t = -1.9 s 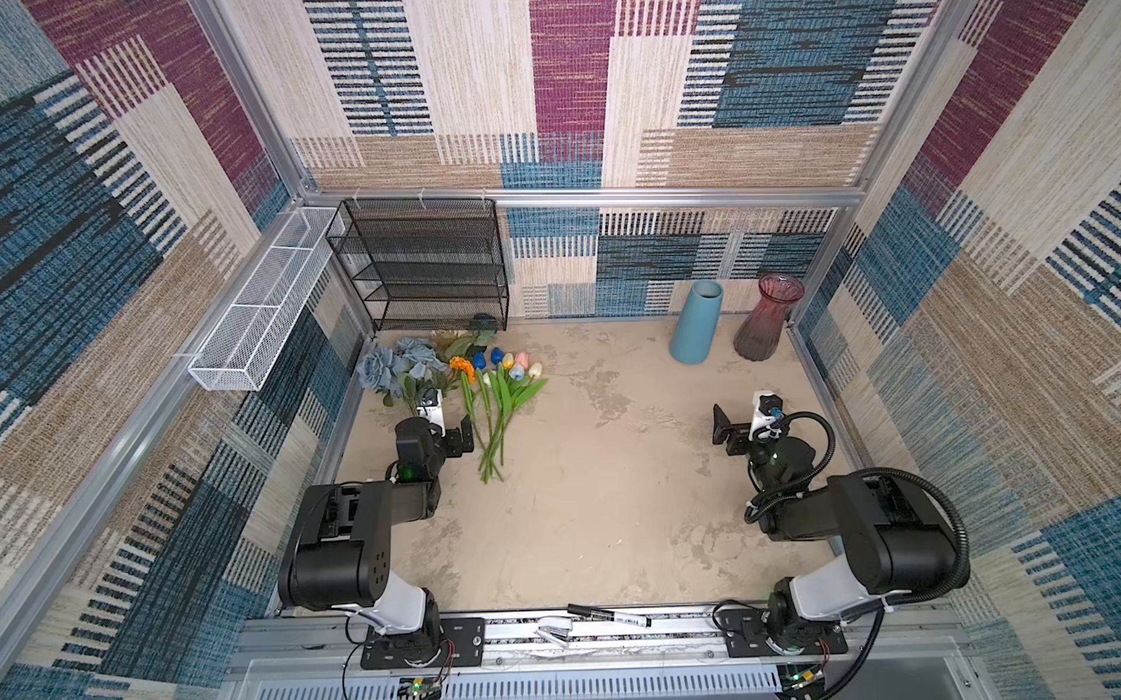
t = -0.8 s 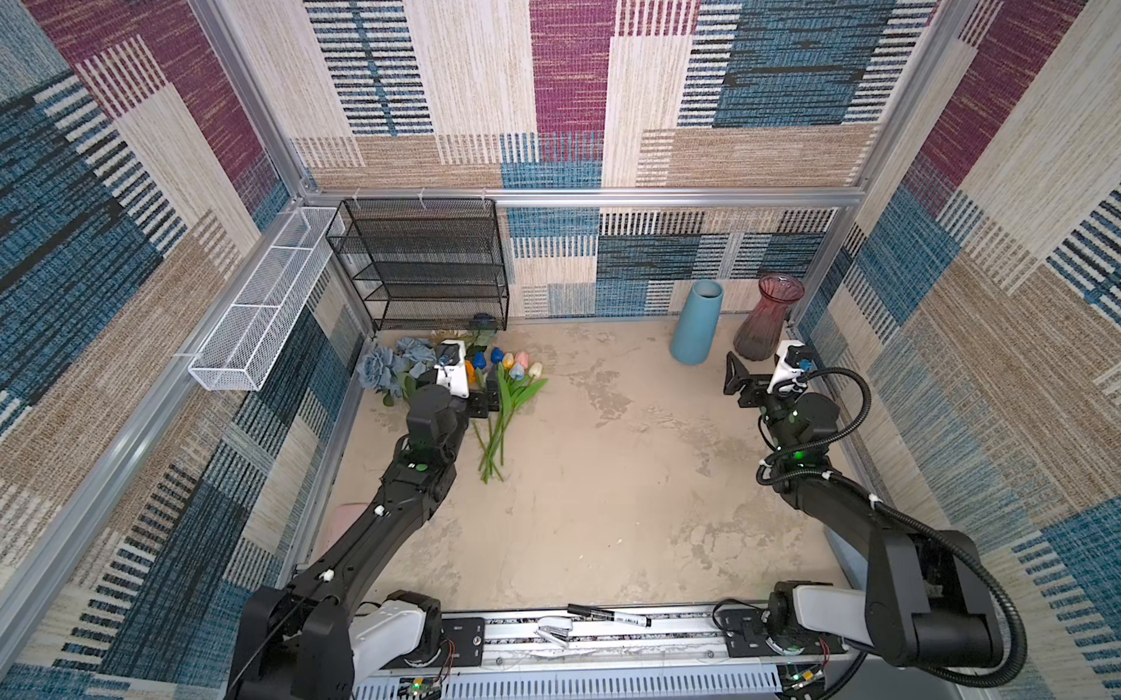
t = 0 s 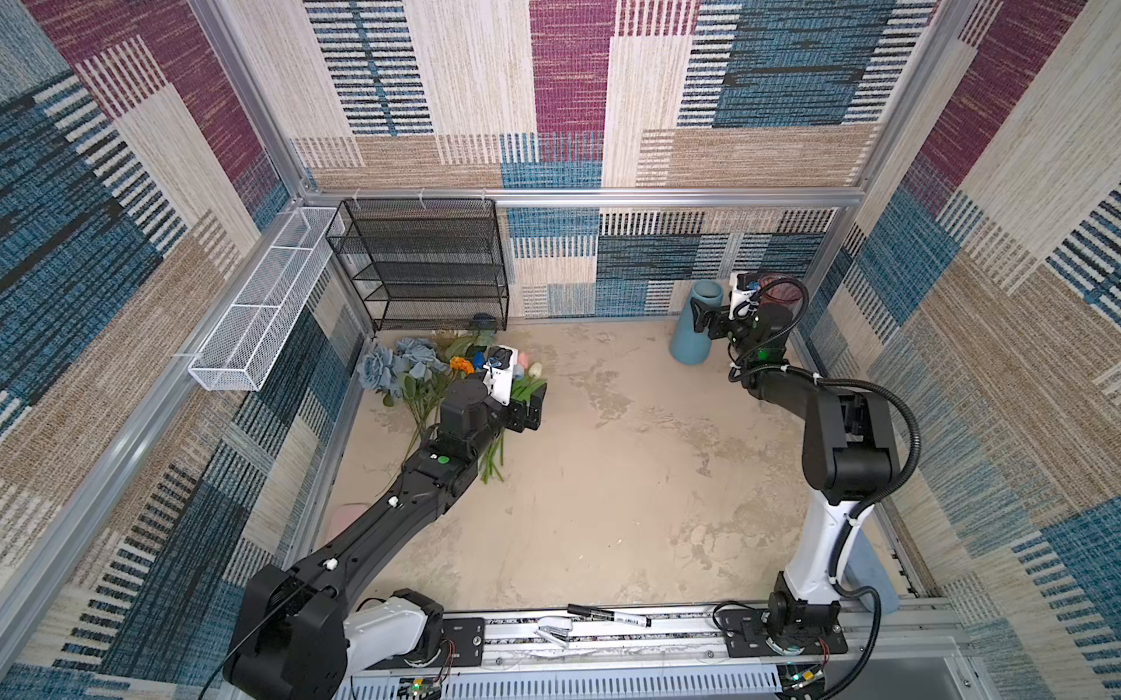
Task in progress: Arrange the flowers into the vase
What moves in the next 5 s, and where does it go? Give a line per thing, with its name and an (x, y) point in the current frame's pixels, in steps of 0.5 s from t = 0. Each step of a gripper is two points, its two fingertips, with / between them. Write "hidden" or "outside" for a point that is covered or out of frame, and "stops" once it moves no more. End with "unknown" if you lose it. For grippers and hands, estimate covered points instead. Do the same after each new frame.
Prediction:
teal vase: (695, 322) (695, 322) (694, 322) (662, 348) (591, 406) (584, 415) (592, 404) stops
robot's left gripper: (500, 372)/(544, 386) (495, 380)/(539, 393) (488, 382)/(534, 394) (467, 381)/(515, 386) (434, 391)/(481, 385) (430, 402)/(477, 396) (427, 402)/(474, 395) (423, 400)/(471, 392) (401, 398)/(450, 388) (403, 425)/(415, 422) (410, 425)/(423, 423)
robot's right gripper: (693, 299)/(730, 293) (689, 285)/(724, 279) (686, 287)/(712, 279) (664, 306)/(690, 295) (568, 390)/(583, 364) (559, 403)/(574, 373) (573, 391)/(590, 362) (578, 392)/(600, 356) (610, 345)/(647, 315) (632, 421)/(654, 395) (632, 435)/(654, 407)

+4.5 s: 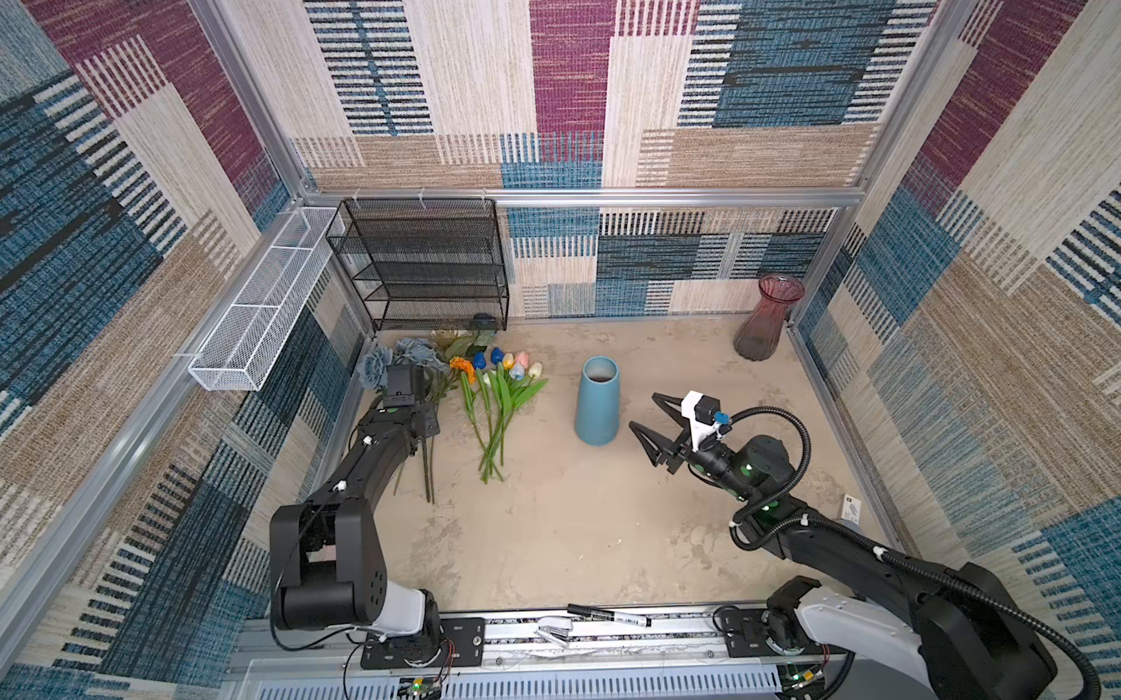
pale blue rose bouquet: (406, 385) (406, 385) (408, 385) (409, 384) (403, 373) (394, 358) (467, 306) (530, 260) (577, 235) (595, 250) (594, 278)
robot's left gripper: (403, 425)/(415, 422) (410, 425)/(423, 423) (418, 434)/(427, 433) (417, 436)/(421, 436) (414, 425)/(416, 425) (415, 428)/(418, 428) (486, 383)/(488, 384) (561, 355)/(563, 357) (602, 290)/(604, 292) (603, 324)/(605, 326) (600, 345)/(602, 346)

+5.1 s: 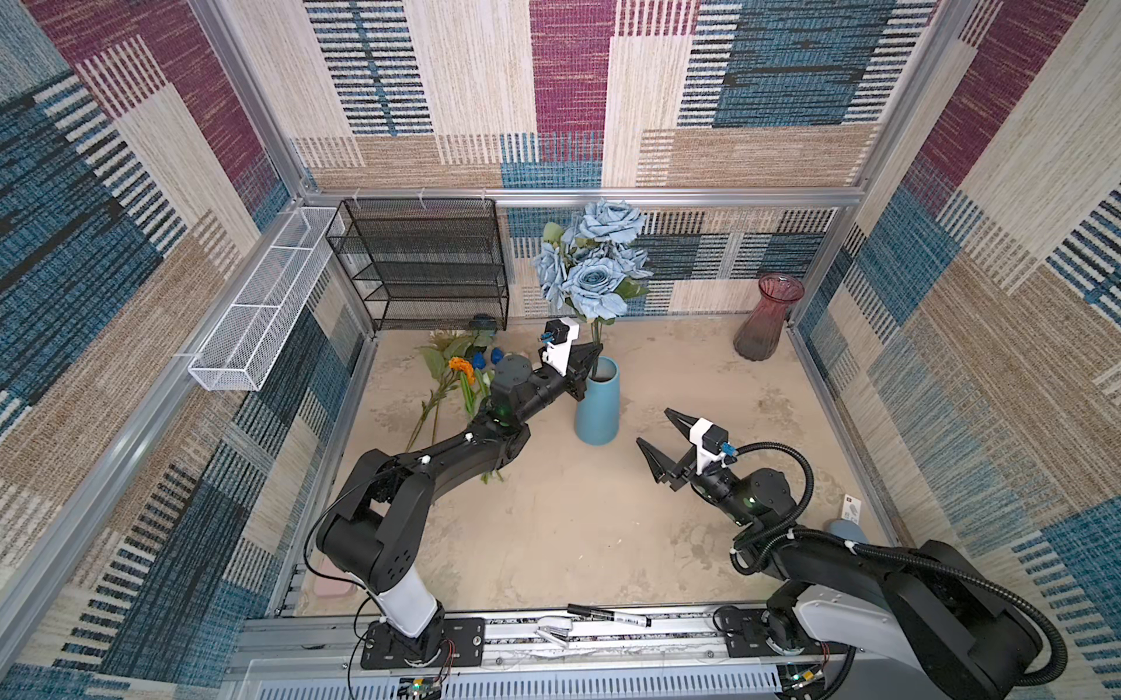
pale blue rose bouquet: (594, 282) (590, 292) (582, 310) (580, 324) (594, 324) stops
robot's left gripper: (600, 345)/(602, 346) (593, 357)/(597, 360) (585, 354)/(595, 361) (564, 352)/(583, 364) (531, 371)/(563, 391) (430, 403)/(468, 398) (431, 426)/(442, 424) (426, 419)/(440, 417) (453, 414)/(467, 413) (456, 413)/(470, 410) (427, 428)/(442, 425)

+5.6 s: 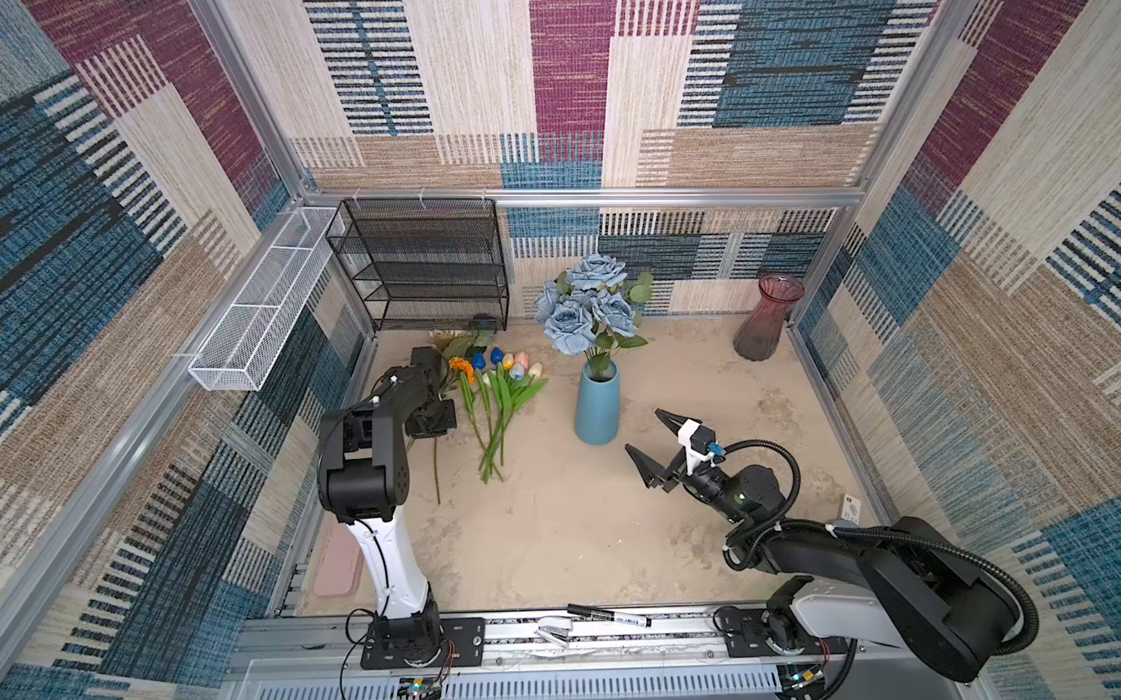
cream sunflower: (438, 389) (438, 384) (438, 380) (496, 339) (582, 275) (618, 229) (636, 230) (640, 243) (636, 259) (618, 307) (604, 344)
robot's left gripper: (435, 435)/(440, 434) (434, 416)/(436, 416) (439, 441)/(441, 440) (486, 413)/(488, 413) (577, 380)/(578, 382) (618, 323)/(620, 324) (615, 305)/(617, 307) (613, 309)/(615, 310) (610, 332)/(612, 334) (605, 330)/(613, 337) (588, 328)/(610, 345)

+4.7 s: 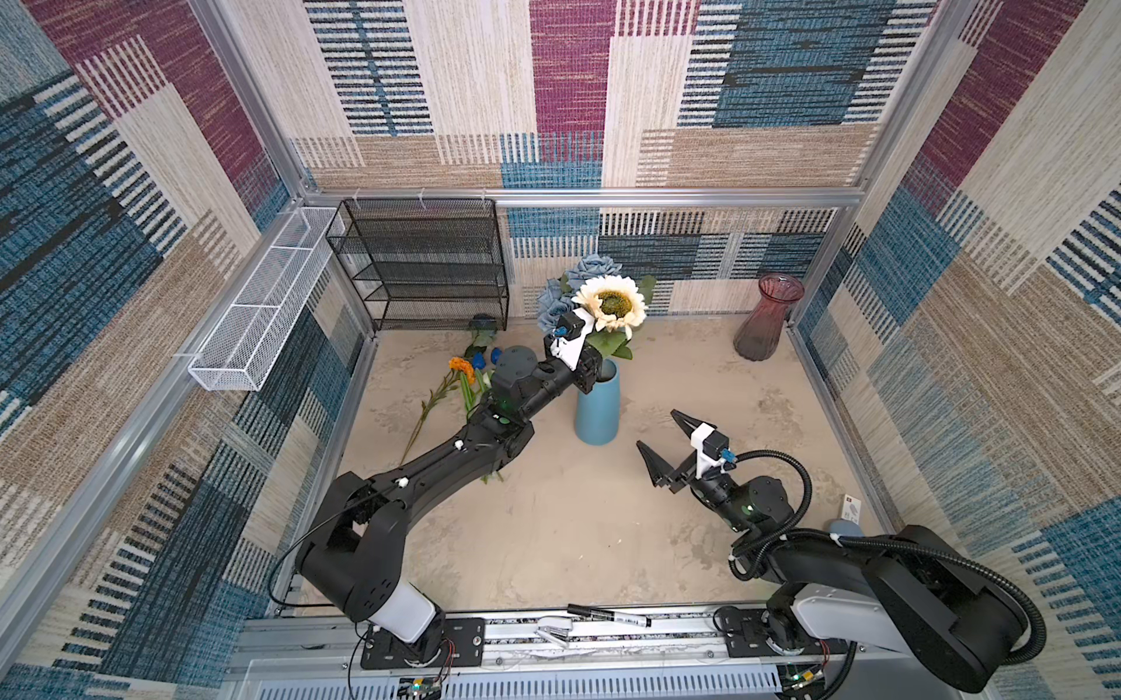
cream sunflower: (608, 334) (601, 350) (623, 347) (641, 341) stops
bright blue rose: (454, 380) (454, 380) (454, 380) (454, 380) (454, 380) (419, 394) stops
orange flower: (447, 389) (447, 389) (447, 389) (447, 389) (447, 389) (426, 409) (422, 406) (427, 422) stops
robot's left gripper: (602, 327)/(614, 336) (568, 338)/(599, 361) (474, 362)/(512, 370) (400, 417)/(426, 410) (408, 428)/(426, 425) (424, 446)/(425, 446) (423, 426)/(426, 425) (423, 428)/(428, 426) (427, 440)/(430, 439) (427, 442)/(428, 441) (419, 420)/(421, 419)

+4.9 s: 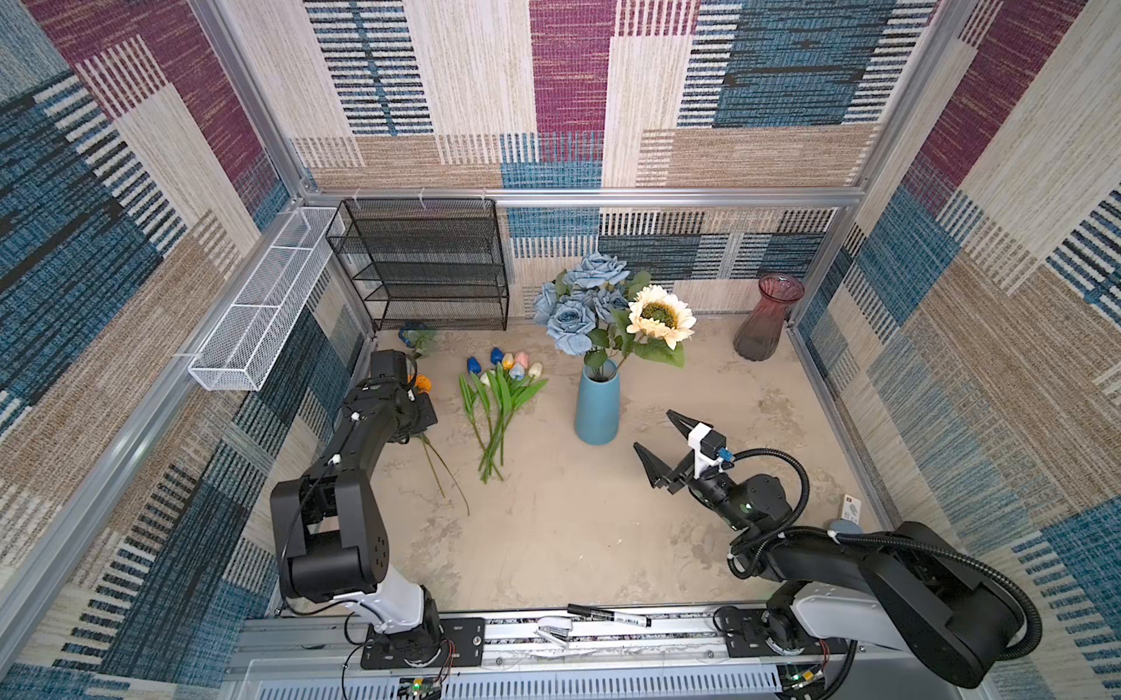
bright blue rose: (422, 390) (436, 390) (455, 336) (564, 252) (607, 227) (639, 231) (625, 196) (655, 215) (650, 235) (625, 268) (629, 317)
robot's left gripper: (419, 424)/(420, 423) (448, 443)/(450, 443) (469, 436)/(471, 436) (559, 381)/(561, 383) (594, 333)/(596, 335) (598, 322)/(600, 323) (605, 309)/(606, 310) (607, 324)/(609, 326) (605, 338)/(607, 340) (601, 338)/(609, 344) (595, 333)/(609, 344)

